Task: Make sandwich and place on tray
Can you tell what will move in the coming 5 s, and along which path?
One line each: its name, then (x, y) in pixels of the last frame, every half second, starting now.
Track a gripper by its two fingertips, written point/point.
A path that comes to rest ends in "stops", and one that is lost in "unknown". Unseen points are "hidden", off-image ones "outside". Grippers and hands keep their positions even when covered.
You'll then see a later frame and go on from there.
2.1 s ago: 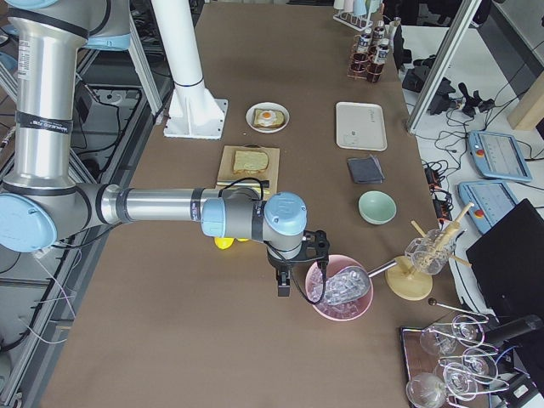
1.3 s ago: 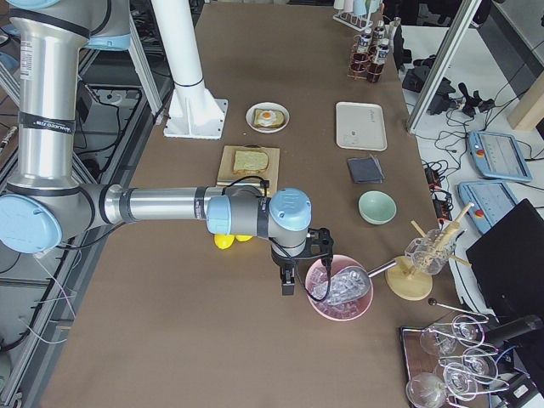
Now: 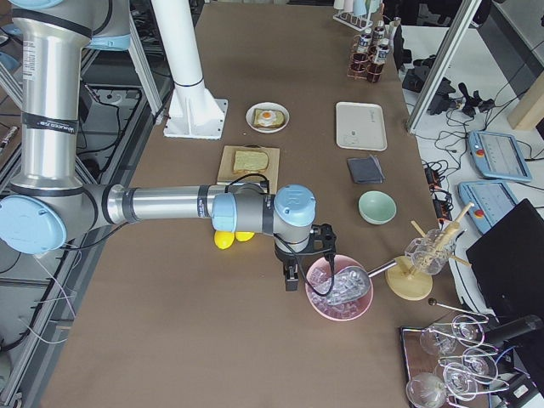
plain bread slice: (251, 161) hidden hidden (251, 161) (251, 161) (251, 161) (251, 161) (251, 160) (251, 158) (253, 152) (264, 125)
robot's right gripper: (287, 255)/(290, 285) (288, 242)/(291, 271) (287, 189)/(286, 213) (275, 157)/(271, 178) (259, 154)/(256, 174) (253, 156)/(251, 174) (253, 158)/(251, 174) (252, 163)/(251, 174) (252, 165)/(252, 167) (257, 150)/(256, 151) (263, 124)/(263, 125)

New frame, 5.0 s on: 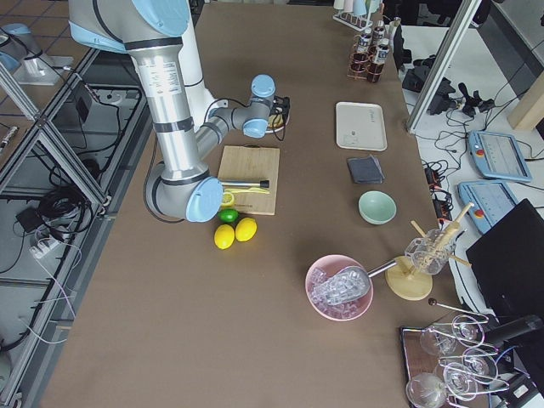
plain bread slice: (264, 125) (266, 121) (267, 118) stops
robot's left gripper: outside outside outside outside outside (290, 26)/(289, 29) (275, 55)/(275, 59) (267, 78)/(266, 84) (265, 91)/(264, 97) (264, 98)/(264, 102) (262, 101)/(262, 102)
robot's right gripper: (263, 124)/(263, 125) (265, 116)/(265, 117) (267, 117)/(267, 118) (268, 120)/(268, 121) (271, 112)/(271, 125) (282, 112)/(280, 131) (299, 126)/(296, 145) (302, 156)/(300, 178) (296, 176)/(295, 200) (295, 179)/(294, 202) (293, 179)/(292, 203)

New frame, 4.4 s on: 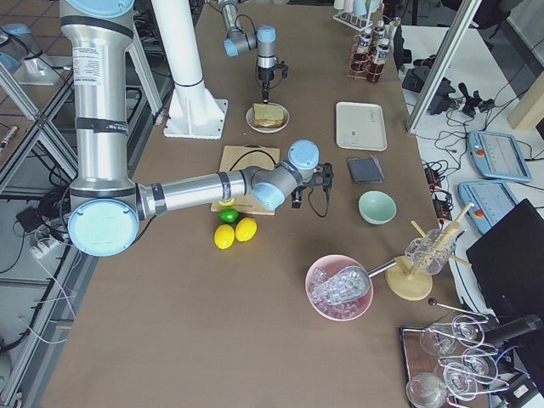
plain bread slice: (269, 114) (267, 115) (264, 116) (282, 111) (319, 111) (346, 115) (356, 116) (358, 118) stops
round white plate: (268, 117) (266, 118) (264, 119) (283, 115) (319, 114) (346, 117) (356, 119) (358, 121) stops
bread slice with fried egg: (269, 118) (267, 119) (264, 120) (282, 116) (319, 115) (346, 119) (356, 121) (358, 122) stops
robot's left gripper: (264, 97)/(264, 101) (262, 101)/(262, 102) (265, 101)/(265, 101) (288, 94)/(288, 94) (325, 96)/(325, 96) (347, 98)/(347, 98) (352, 100)/(352, 100) (353, 101)/(353, 101) (353, 99)/(354, 103) (349, 83)/(351, 88) (343, 42)/(341, 51)
robot's right gripper: (295, 179)/(295, 202) (294, 179)/(293, 203) (290, 180)/(289, 203) (285, 185)/(284, 210) (277, 185)/(276, 210) (277, 185)/(275, 209) (277, 185)/(276, 209) (276, 185)/(275, 209) (276, 184)/(275, 209) (279, 188)/(278, 212) (283, 208)/(285, 233)

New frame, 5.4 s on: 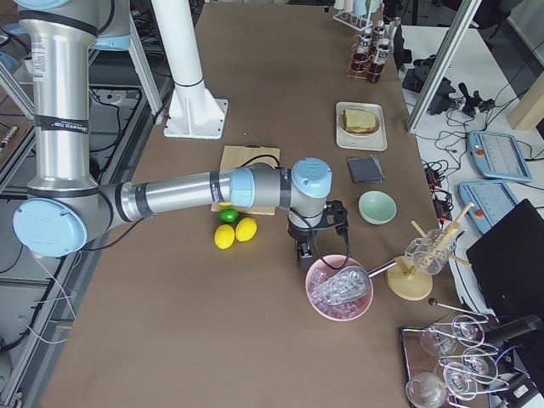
robot's left gripper: outside/(326, 7) outside outside outside stops
robot's right gripper: (294, 234)/(299, 262) (295, 256)/(302, 287) (291, 264)/(298, 296) (293, 268)/(298, 299) (295, 267)/(301, 298) (295, 266)/(302, 297) (295, 266)/(301, 297) (296, 264)/(302, 295) (297, 262)/(304, 293) stops

